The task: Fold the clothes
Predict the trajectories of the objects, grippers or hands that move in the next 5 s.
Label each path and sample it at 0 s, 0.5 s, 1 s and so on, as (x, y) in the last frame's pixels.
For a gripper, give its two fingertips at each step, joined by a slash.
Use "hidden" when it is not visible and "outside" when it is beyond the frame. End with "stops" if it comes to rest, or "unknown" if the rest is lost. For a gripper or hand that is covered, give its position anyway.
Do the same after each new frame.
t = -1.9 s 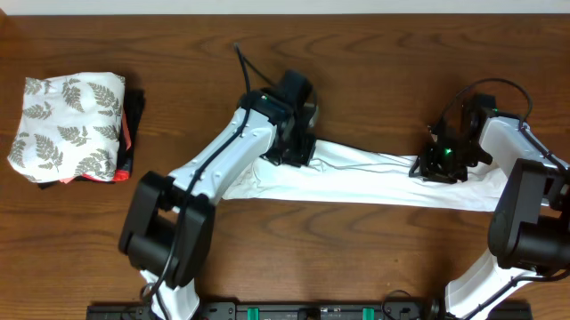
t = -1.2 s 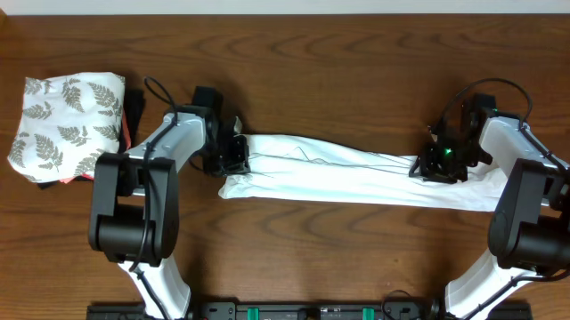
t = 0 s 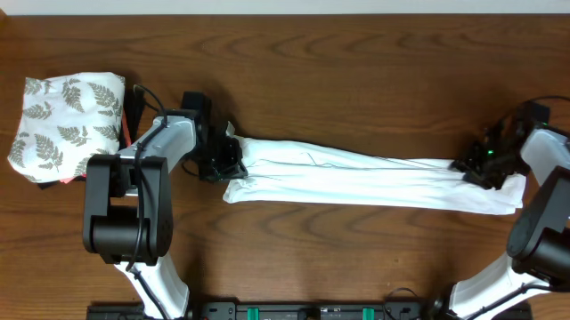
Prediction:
white t-shirt: (365, 179) (363, 180) (363, 179) (362, 179) (363, 179) (365, 178) (367, 178) (377, 173) (390, 166) (378, 172) (368, 176)
robot's right gripper: (452, 168)/(465, 178) (476, 167)/(492, 179) (481, 150)/(502, 166) (521, 162)/(546, 181) (503, 176)/(526, 194) (510, 183)/(510, 183) (507, 151)/(507, 151) (527, 107)/(527, 107) (515, 98)/(515, 98) (520, 143)/(520, 143) (533, 164)/(533, 164)

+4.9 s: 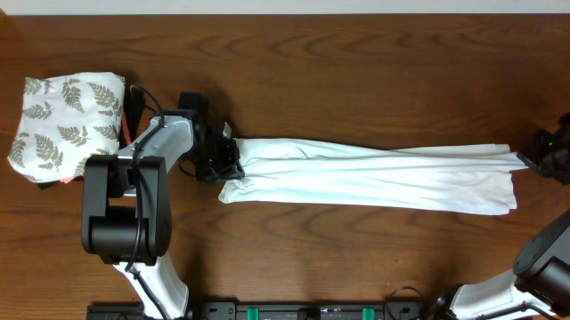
white t-shirt: (368, 176) (367, 176) (367, 176) (367, 177) (366, 177) (366, 178) (366, 178) (366, 178) (366, 178) (342, 179) (338, 180)
robot's left gripper: (240, 176)/(243, 174) (240, 176)/(243, 174) (240, 176)/(243, 174) (240, 176)/(243, 174) (240, 176)/(243, 175) (235, 178)/(238, 177) (235, 178)/(238, 177) (235, 178)/(238, 177) (235, 178)/(238, 177) (211, 174)/(215, 173) (210, 174)/(213, 172)
robot's right gripper: (532, 162)/(532, 162) (529, 172)/(536, 177) (508, 153)/(510, 153) (436, 163)/(436, 163) (436, 173)/(438, 174) (447, 175)/(448, 176) (446, 174)/(449, 177) (445, 174)/(450, 177) (448, 173)/(459, 181) (473, 164)/(497, 179) (470, 181)/(500, 198)

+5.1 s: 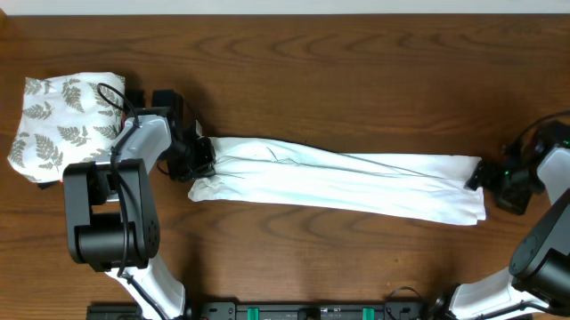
white t-shirt: (338, 180) (338, 180) (337, 179) (334, 179) (330, 177) (344, 173) (369, 169) (372, 166) (354, 167) (352, 167) (346, 167)
robot's left gripper: (210, 174)/(213, 172) (210, 174)/(213, 172) (210, 174)/(213, 172) (210, 174)/(213, 172) (203, 174)/(223, 165) (187, 168)/(219, 155) stops
robot's right gripper: (466, 186)/(495, 203) (457, 188)/(483, 205) (453, 182)/(472, 195) (453, 190)/(454, 190) (453, 181)/(453, 181) (468, 174)/(469, 174) (506, 158)/(507, 158) (483, 138)/(483, 138) (431, 138)/(431, 138) (423, 147)/(423, 147) (402, 152)/(402, 152)

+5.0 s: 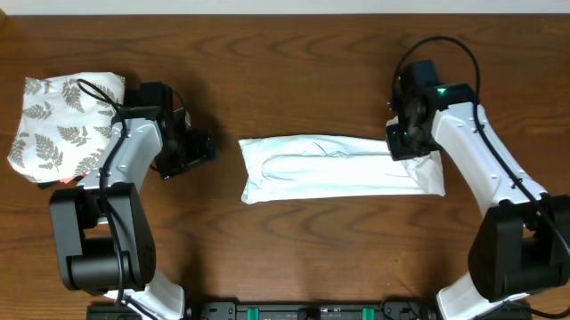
robot's left gripper: (186, 167)/(217, 155) (186, 167)/(218, 155) (186, 167)/(218, 155) (186, 167)/(218, 155) (186, 167)/(218, 155) (186, 168)/(218, 155) (186, 169)/(218, 156) (190, 169)/(224, 157) (219, 163)/(254, 153) (237, 166)/(268, 156) (261, 171)/(286, 167)
robot's right gripper: (402, 152)/(402, 152) (393, 151)/(393, 151) (386, 150)/(387, 150) (378, 151)/(389, 149) (380, 149)/(381, 149) (362, 160)/(362, 160) (365, 144)/(369, 143) (411, 148)/(415, 149) (406, 173)/(409, 173) stops

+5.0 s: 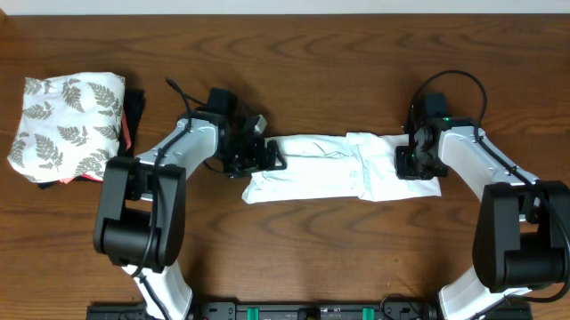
white t-shirt: (341, 167) (343, 168) (307, 158) (259, 149) (233, 141) (233, 139) (261, 142) (282, 143) (293, 144) (292, 146) (286, 146)
robot's left gripper: (261, 171)/(286, 167) (268, 175)/(269, 175) (232, 163)/(232, 163) (183, 151)/(184, 150) (151, 133)/(152, 133) (191, 123)/(192, 123) (251, 122)/(252, 122) (286, 129)/(287, 129) (330, 162)/(349, 169) (263, 110)/(274, 110) (263, 114)/(267, 113)
robot's right gripper: (406, 173)/(409, 173) (405, 174)/(408, 174) (408, 144)/(413, 144) (421, 141)/(426, 142) (425, 144)/(429, 145) (425, 149)/(430, 150) (425, 153)/(430, 153) (424, 154)/(429, 154) (423, 153)/(428, 154) (386, 139)/(386, 139) (319, 133)/(319, 133)

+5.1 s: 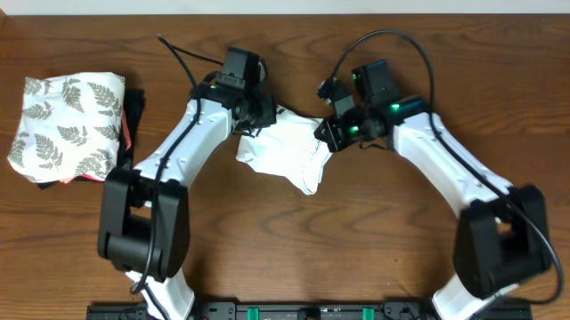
white t-shirt: (285, 147) (285, 152) (270, 151) (260, 152) (251, 154) stops
robot's left gripper: (267, 114)/(271, 113) (269, 132)/(272, 132) (243, 142)/(245, 141) (223, 138)/(231, 136) (204, 123)/(220, 120) (217, 152)/(232, 148) (224, 179)/(238, 175) (219, 201)/(232, 197) (204, 183)/(218, 178) (208, 157)/(221, 151) (229, 152)/(238, 148)
robot's right gripper: (314, 135)/(314, 135) (306, 152)/(306, 152) (306, 151)/(306, 151) (309, 151)/(309, 151) (300, 142)/(300, 142) (275, 117)/(275, 117) (267, 141)/(267, 141) (271, 141)/(271, 141) (275, 144)/(277, 143) (282, 93)/(284, 92) (288, 113)/(289, 112)

